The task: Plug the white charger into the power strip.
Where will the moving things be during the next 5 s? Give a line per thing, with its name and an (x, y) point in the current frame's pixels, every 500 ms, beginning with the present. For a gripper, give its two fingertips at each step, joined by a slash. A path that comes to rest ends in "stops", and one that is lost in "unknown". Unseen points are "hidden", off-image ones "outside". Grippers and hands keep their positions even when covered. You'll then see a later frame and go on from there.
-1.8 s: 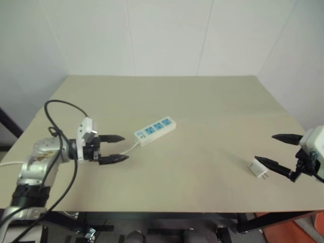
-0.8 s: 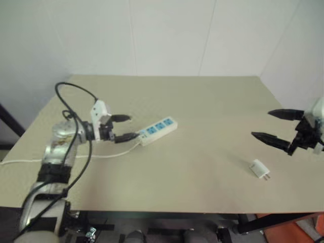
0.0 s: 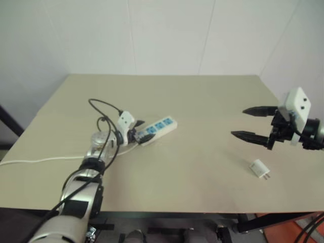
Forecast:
white power strip with blue sockets: (155, 131) (155, 131) (155, 131) (156, 131) (157, 132) (174, 150) (186, 165) (188, 168) (186, 169) (184, 169) (183, 169)
white charger: (259, 169) (259, 169) (259, 169) (260, 169) (261, 170) (261, 170) (261, 170) (260, 169) (259, 168) (258, 167) (251, 161)
left gripper: (145, 121)/(155, 134) (140, 129)/(152, 141) (139, 131)/(151, 142) (140, 132)/(152, 143) (141, 133)/(152, 143) (155, 146)/(162, 161) (164, 155)/(168, 174) (166, 157)/(169, 177) (165, 158)/(168, 177) (163, 158)/(166, 178) (161, 159)/(165, 178)
right gripper: (242, 112)/(231, 132) (240, 112)/(229, 133) (239, 113)/(228, 134) (239, 111)/(228, 133) (239, 109)/(228, 132) (253, 114)/(239, 131) (257, 129)/(246, 139) (248, 151)/(246, 155) (245, 158)/(243, 163) (245, 160)/(242, 165) (240, 156)/(237, 161)

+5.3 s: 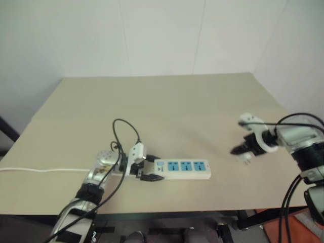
white power strip with blue sockets: (182, 169) (182, 169) (182, 169) (182, 169) (182, 169) (180, 170) (178, 170) (178, 171) (176, 171) (173, 171) (173, 171)
white charger: (243, 153) (199, 123) (181, 141) (169, 155) (170, 157) (169, 159) (166, 160) (168, 161) (168, 161) (165, 161) (165, 161)
left gripper: (161, 158)/(165, 178) (161, 157)/(164, 176) (161, 157)/(164, 176) (160, 158)/(164, 177) (160, 158)/(164, 178) (159, 159)/(163, 179) (157, 160)/(160, 180) (157, 160)/(161, 180) (155, 161)/(159, 180) (152, 161)/(156, 180) (153, 161)/(156, 181)
right gripper: (233, 149)/(230, 153) (196, 113)/(191, 117) (177, 133)/(173, 139) (164, 147)/(161, 154) (165, 149)/(162, 157) (164, 151)/(161, 160) (162, 153)/(159, 162) (164, 153)/(162, 163) (164, 154)/(161, 163) (161, 154)/(158, 164) (162, 154)/(159, 168)

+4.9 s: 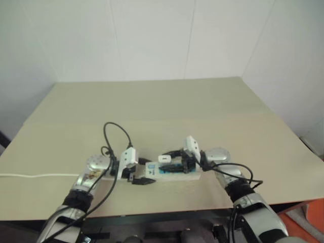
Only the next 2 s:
left gripper: (152, 161)/(156, 181) (153, 161)/(157, 181) (147, 157)/(149, 179) (116, 147)/(118, 168) (113, 147)/(116, 169)
right gripper: (161, 154)/(158, 168) (163, 153)/(161, 172) (198, 148)/(197, 167) (237, 145)/(231, 164) (247, 143)/(240, 161)

